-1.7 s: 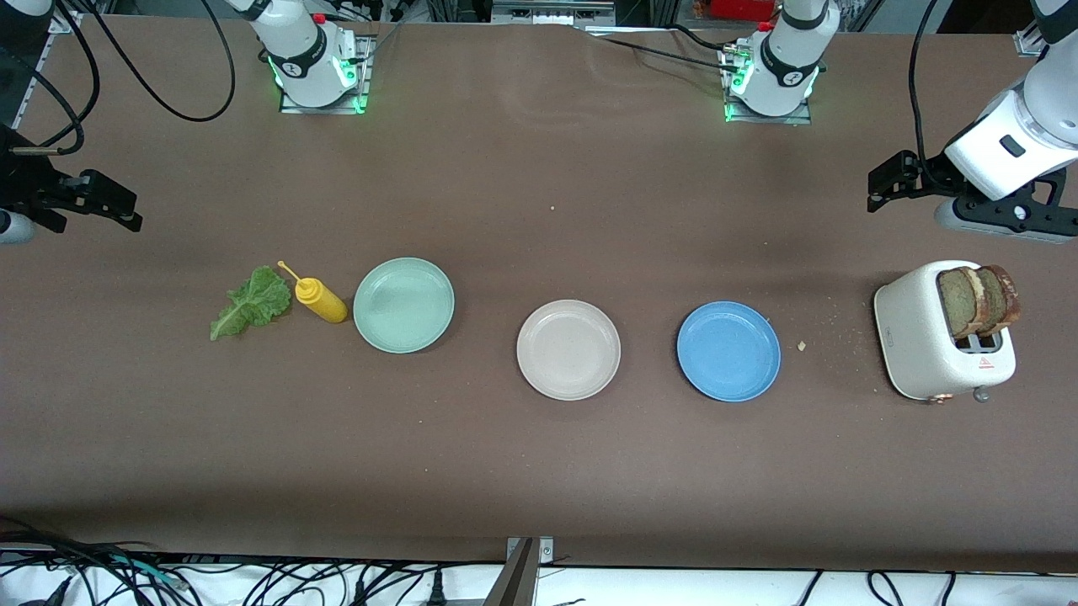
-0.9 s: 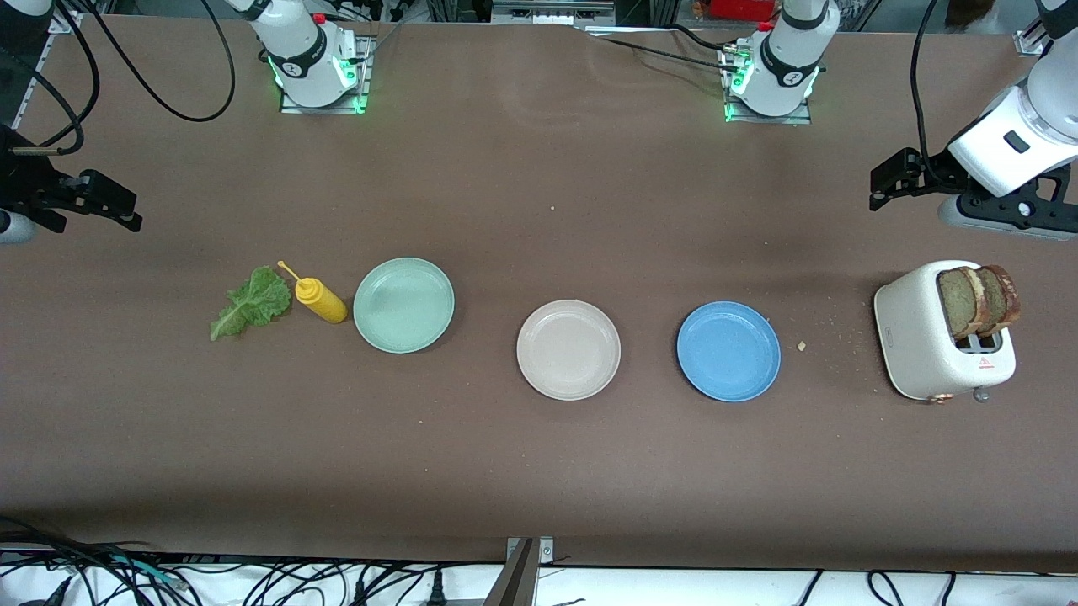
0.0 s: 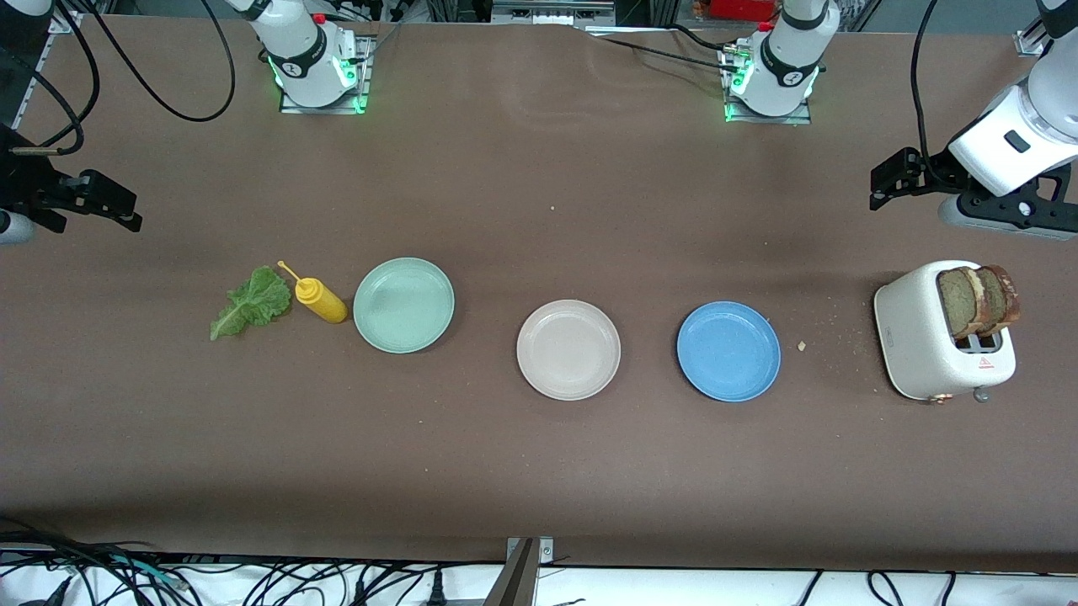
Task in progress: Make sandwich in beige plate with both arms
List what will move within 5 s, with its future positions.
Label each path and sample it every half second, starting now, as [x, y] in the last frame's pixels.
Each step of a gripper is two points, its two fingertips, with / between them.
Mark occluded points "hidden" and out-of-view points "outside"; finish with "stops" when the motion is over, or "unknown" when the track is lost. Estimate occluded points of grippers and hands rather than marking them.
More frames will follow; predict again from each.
robot's left gripper: [875, 203]/[943, 214] [875, 203]/[944, 214] [875, 203]/[944, 214] [875, 203]/[944, 214] [875, 203]/[944, 214] [875, 203]/[944, 214] [875, 203]/[944, 214] [875, 203]/[944, 214] [901, 221]/[970, 227] [924, 256]/[989, 258] [925, 283]/[987, 282]

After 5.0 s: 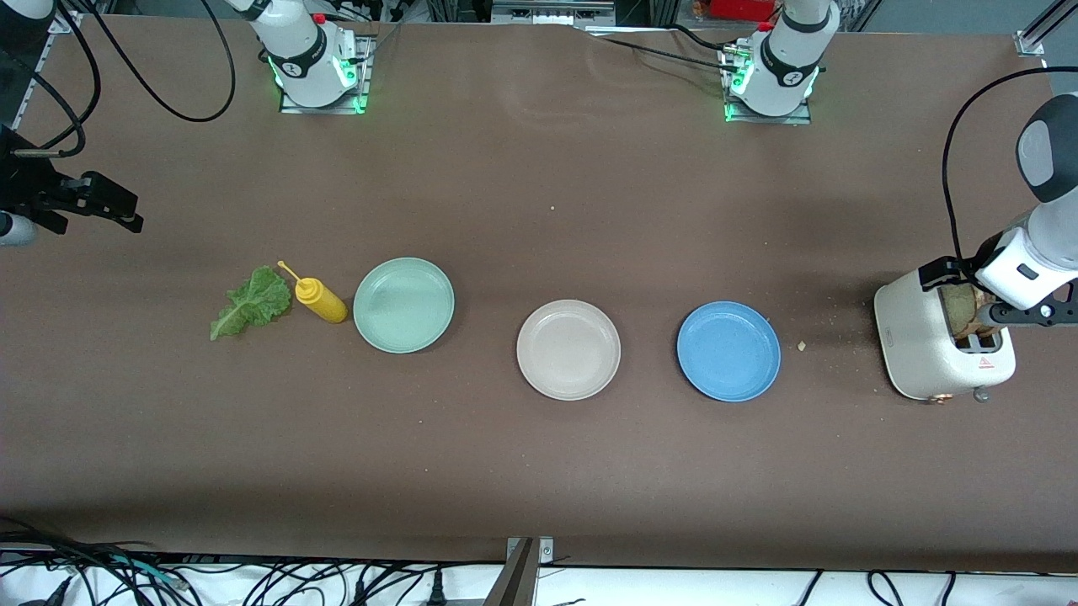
bread slice: [962, 303] [962, 303] [962, 303] [939, 298] [911, 291] [883, 284] [756, 273] [635, 290] [597, 314] [583, 337] [576, 348]
robot's left gripper: [926, 284]/[987, 284] [929, 290]/[988, 288] [932, 300]/[985, 299] [960, 299]/[971, 299] [990, 277]/[996, 277] [934, 269]/[940, 271] [769, 268]/[773, 270] [650, 286]/[653, 288] [591, 334]/[594, 336] [584, 338]/[590, 342] [607, 348]/[632, 366]

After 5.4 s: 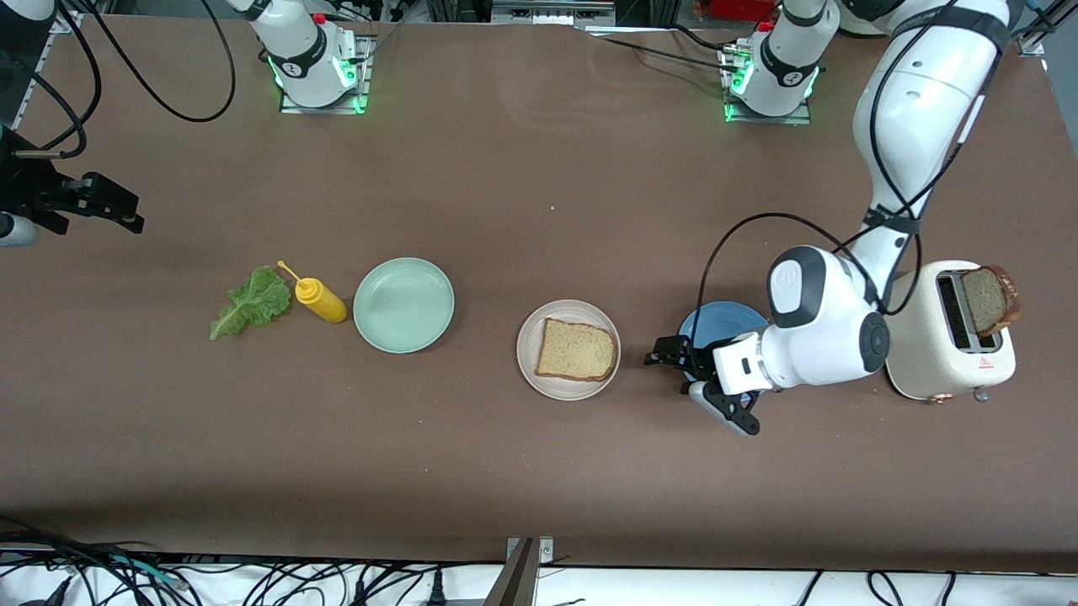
robot's left gripper: [648, 359]/[681, 386] [711, 346]/[755, 370] [815, 306]/[874, 326] [885, 254]/[957, 269] [879, 205]/[948, 214] [887, 205]/[957, 212] [890, 204]/[961, 212] stops
robot's right gripper: [68, 228]/[137, 227] [72, 231]/[140, 230] [82, 237]/[149, 236] [92, 243]/[157, 242] [128, 262]/[187, 249] [149, 278]/[201, 251] [167, 289]/[207, 250] [193, 306]/[216, 261] [215, 321]/[225, 272] [248, 330]/[250, 281] [258, 332]/[258, 284]

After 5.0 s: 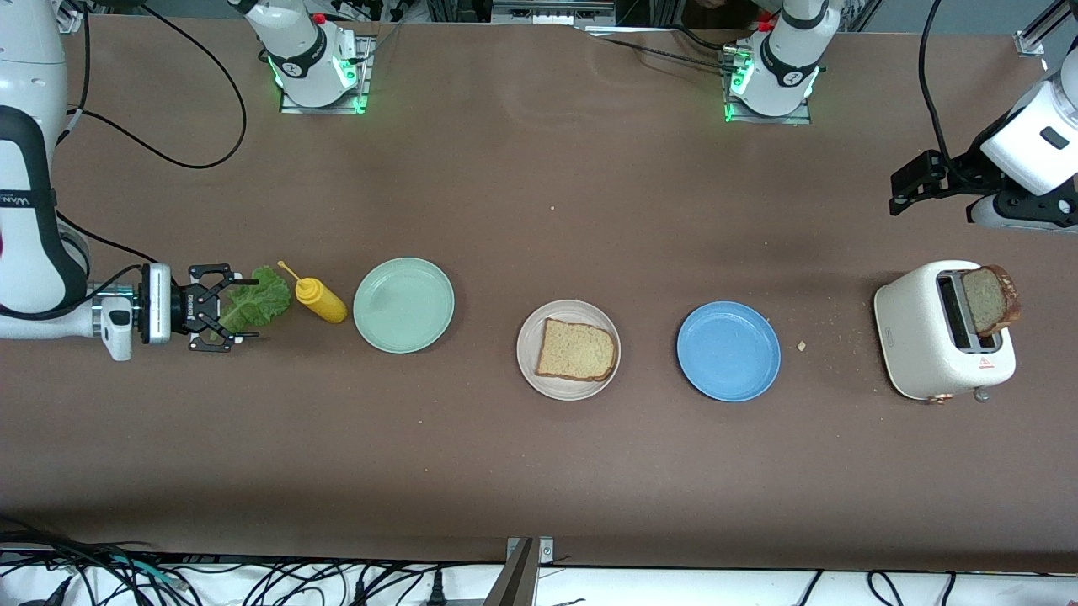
yellow mustard bottle: [318, 298] [318, 298] [318, 298] [318, 298] [318, 298] [319, 300] [318, 305] [314, 312] [309, 317] [322, 324] [360, 330]
robot's left gripper: [894, 208]/[964, 215] [919, 210]/[992, 214] [917, 216]/[989, 220] [908, 212]/[980, 217] [910, 226]/[979, 231] [896, 231]/[963, 238] [896, 234]/[962, 240] [896, 237]/[961, 243] [889, 238]/[955, 245] [877, 236]/[943, 245] [887, 238]/[954, 245]
robot's right gripper: [258, 332]/[257, 284] [279, 331]/[276, 286] [296, 331]/[294, 287] [309, 330]/[306, 286] [326, 329]/[323, 286] [333, 323]/[329, 287] [337, 314]/[336, 297] [331, 321]/[330, 308] [320, 324]/[320, 311] [323, 327]/[326, 314] [360, 330]/[366, 318]

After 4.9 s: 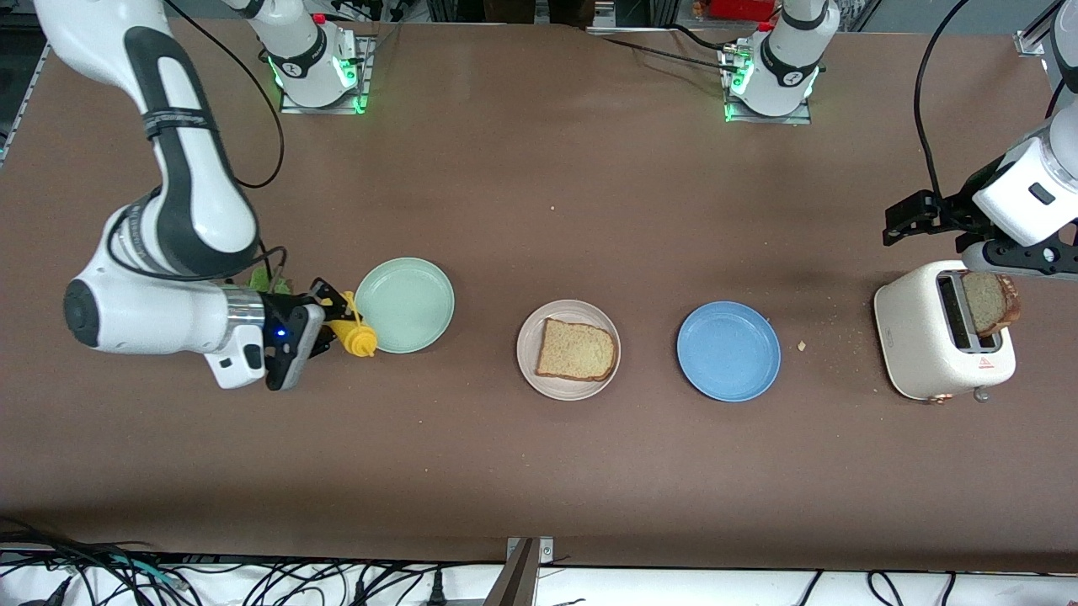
yellow mustard bottle: [350, 328] [393, 334] [433, 309] [464, 297] [474, 301] [483, 303] [489, 303] [483, 305] [476, 307] [461, 313] [421, 312]
robot's right gripper: [352, 330]/[357, 318] [381, 327]/[389, 316] [421, 312]/[430, 302] [454, 305]/[460, 295] [460, 313]/[464, 304] [471, 315]/[474, 306] [476, 315]/[478, 306] [470, 318]/[474, 309] [466, 314]/[473, 304] [443, 318]/[452, 306] [415, 321]/[423, 308]

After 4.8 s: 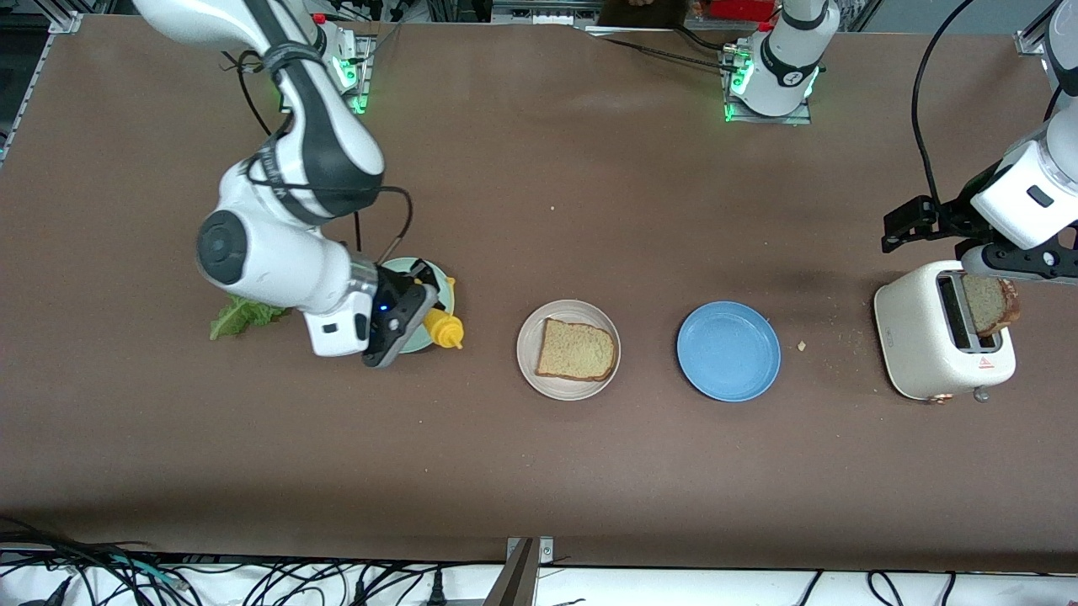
yellow mustard bottle: [440, 315] [390, 307] [340, 299] [309, 294] [302, 296] [306, 296] stops
robot's right gripper: [429, 320]/[438, 308] [387, 315]/[393, 302] [344, 308]/[345, 293] [319, 302]/[318, 287] [318, 306]/[316, 292] [317, 304]/[315, 291] [326, 304]/[323, 292] [331, 307]/[327, 289] [318, 327]/[309, 283] [279, 319]/[271, 273] [231, 309]/[228, 260]

